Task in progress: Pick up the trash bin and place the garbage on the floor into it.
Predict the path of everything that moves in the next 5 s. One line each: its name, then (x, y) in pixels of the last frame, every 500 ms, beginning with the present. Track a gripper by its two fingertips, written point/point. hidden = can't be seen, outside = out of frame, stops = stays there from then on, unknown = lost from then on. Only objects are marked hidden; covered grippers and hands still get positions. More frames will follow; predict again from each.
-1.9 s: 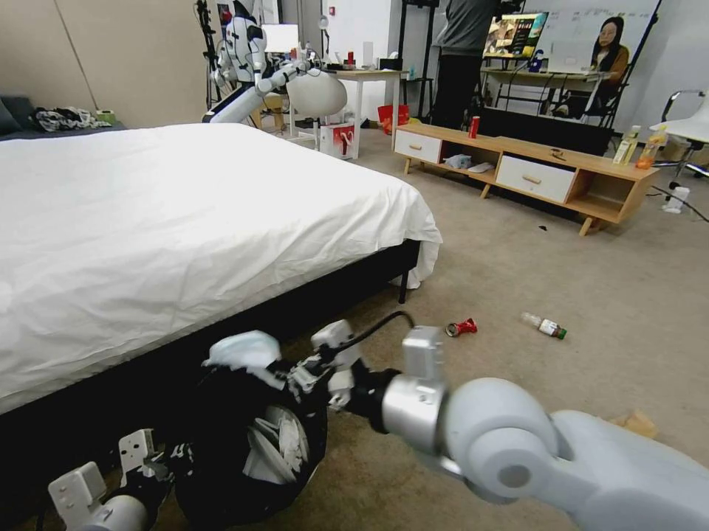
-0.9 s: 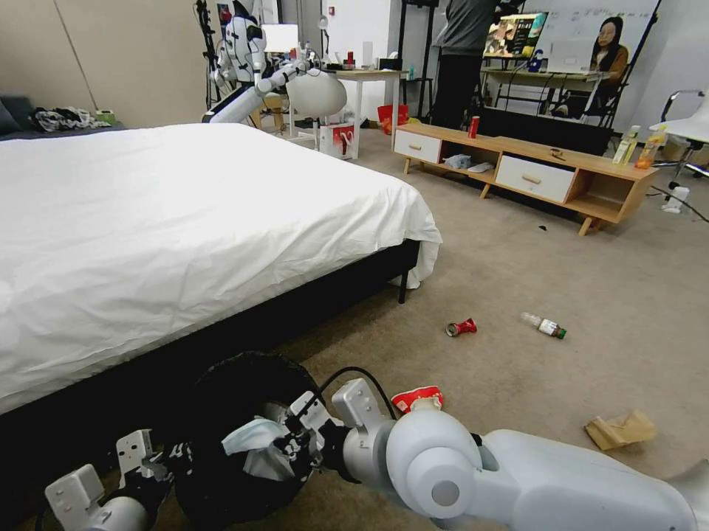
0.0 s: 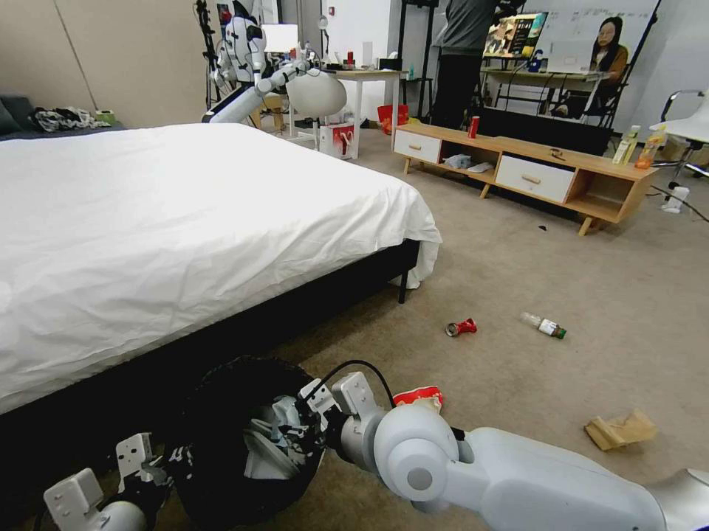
black trash bin: (250, 444) (250, 446) (241, 451) (231, 455) (224, 459) (223, 463) stops
light blue face mask: (282, 421) (282, 428) (274, 433) (265, 438) (261, 442) (261, 446) stops
red and white paper carton: (418, 404) (418, 404) (418, 404) (418, 404) (418, 404) (418, 404) (418, 404) (420, 408) (424, 424) (432, 459) (434, 467)
brown paper bag: (622, 430) (622, 430) (622, 430) (622, 430) (622, 430) (622, 430) (622, 430) (626, 436) (643, 458) (677, 501) (680, 511)
robot's left gripper: (192, 441)/(193, 440) (190, 445)/(191, 444) (186, 447)/(188, 447) (168, 456)/(170, 455) (160, 463)/(161, 462) (160, 470)/(161, 469) stops
robot's right gripper: (305, 414)/(281, 432) (308, 387)/(259, 421) (325, 366)/(275, 396) (441, 287)/(396, 289) (522, 277)/(469, 284) (562, 291)/(504, 295) (563, 318)/(503, 321) (568, 330)/(508, 332) (565, 335)/(505, 337) stops

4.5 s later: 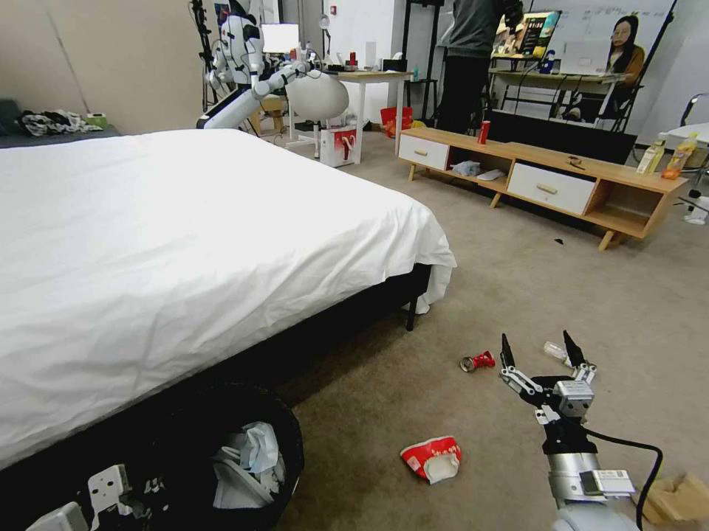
light blue face mask: (260, 448) (261, 450) (268, 456) (269, 457) (273, 456) (272, 454) (270, 453) stops
robot's right gripper: (564, 337)/(504, 339) (561, 336)/(500, 339) (558, 338)/(498, 343) (525, 375)/(473, 380) (502, 401)/(459, 419) (466, 396)/(431, 421) (433, 422)/(405, 453) (449, 446)/(424, 479) (454, 447)/(430, 479) (448, 447)/(425, 479) (448, 461)/(428, 492)

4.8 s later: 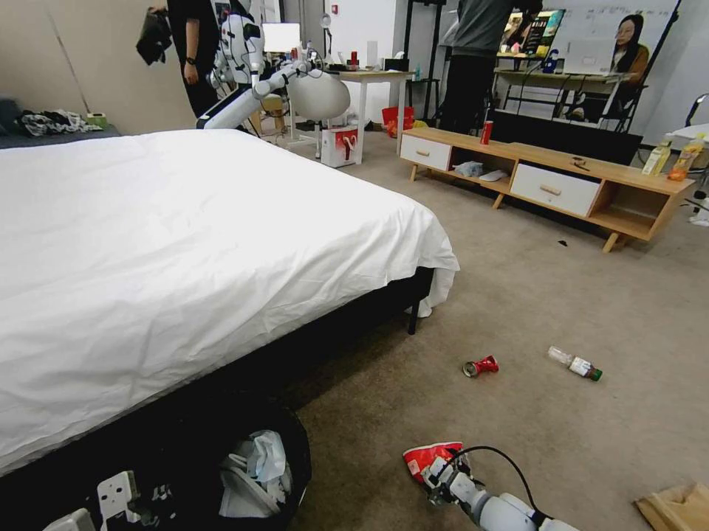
black trash bin: (228, 471) (229, 472) (229, 473) (229, 473) (240, 462) (250, 451) (260, 440) stops
light blue face mask: (266, 457) (266, 458) (267, 459) (267, 460) (277, 448) (286, 435) (296, 423) stops
red and white paper carton: (434, 465) (435, 466) (435, 467) (435, 468) (427, 414) (418, 360) (409, 306) (341, 312) (263, 372) (260, 413) (275, 424)
robot's left gripper: (167, 480)/(169, 479) (167, 480)/(168, 480) (167, 482)/(169, 481) (168, 483)/(170, 482) (172, 481)/(174, 480) (180, 461)/(182, 460) (200, 439)/(201, 439) stops
robot's right gripper: (449, 454)/(427, 487) (443, 471)/(430, 490) (439, 480)/(439, 480) (441, 478)/(440, 478) (457, 427)/(457, 428) (468, 356)/(468, 357) (421, 320)/(420, 320) (341, 320)/(341, 320) (274, 391)/(274, 392) (281, 432)/(281, 432) (296, 445)/(296, 445)

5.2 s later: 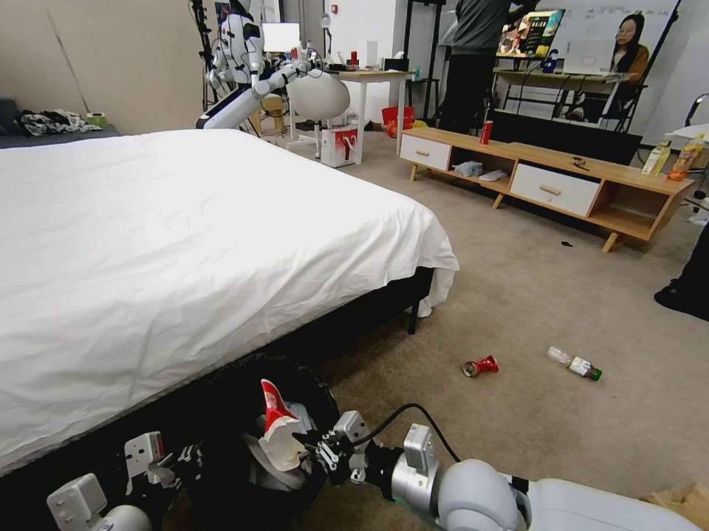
black trash bin: (263, 441) (261, 439) (261, 441) (262, 443) (260, 448) (253, 454) (249, 457) (251, 461) (252, 462) stops
light blue face mask: (297, 427) (292, 424) (295, 428) (293, 435) (289, 442) (281, 448) (277, 452) (276, 457) (278, 459) stops
red and white paper carton: (281, 428) (279, 420) (275, 425) (262, 439) (250, 451) (242, 457) (238, 460) (238, 466) stops
robot's left gripper: (204, 437)/(205, 436) (207, 437)/(208, 437) (208, 439)/(209, 439) (206, 442)/(208, 441) (201, 444)/(203, 444) (191, 453)/(192, 452) (186, 458)/(187, 457) (186, 462)/(187, 461) stops
robot's right gripper: (297, 436)/(297, 436) (298, 416)/(288, 427) (310, 391)/(277, 425) (324, 367)/(284, 407) (357, 321)/(316, 353) (442, 255)/(396, 271) (584, 210)/(522, 216) (623, 270)/(553, 274) (604, 303)/(539, 306) (588, 313)/(525, 318) (583, 312)/(522, 317)

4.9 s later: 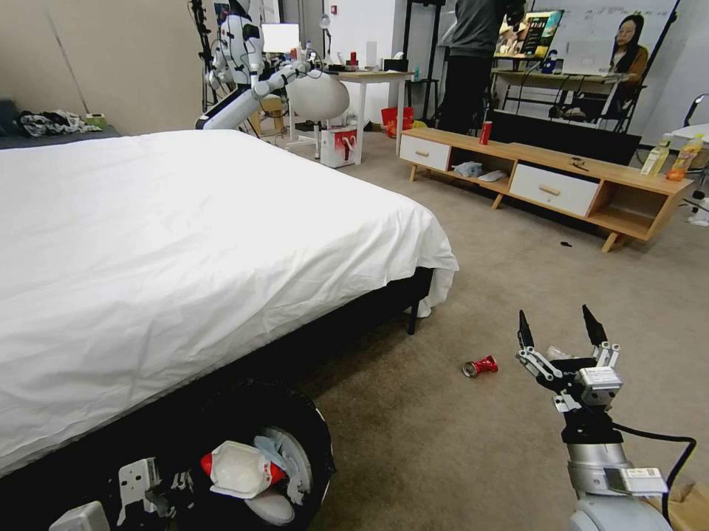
brown paper bag: (680, 511) (636, 482) (592, 452) (548, 423) (531, 413) (517, 406) (509, 403) (503, 402) (497, 401) (509, 429) (528, 473)

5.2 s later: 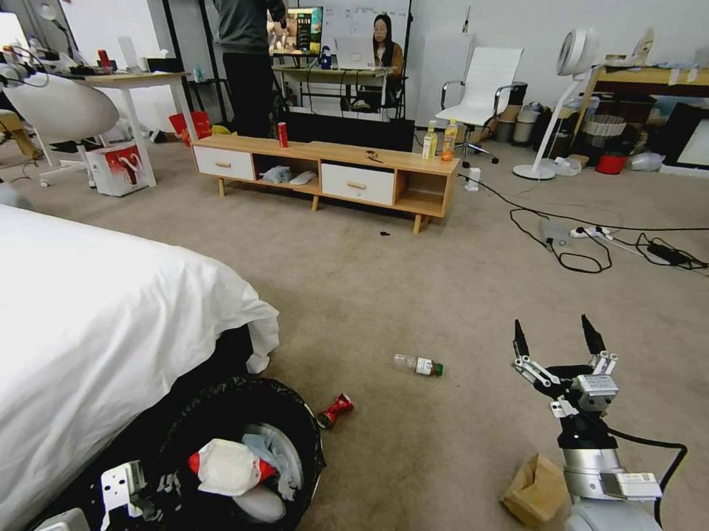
robot's right gripper: (583, 322)/(517, 326) (584, 321)/(518, 326) (602, 336)/(537, 333) (586, 418)/(530, 400) (553, 460)/(502, 436) (567, 478)/(518, 450) (583, 492)/(536, 461) (589, 526)/(542, 493) outside/(521, 501) (544, 529)/(512, 506) (532, 514)/(526, 509)

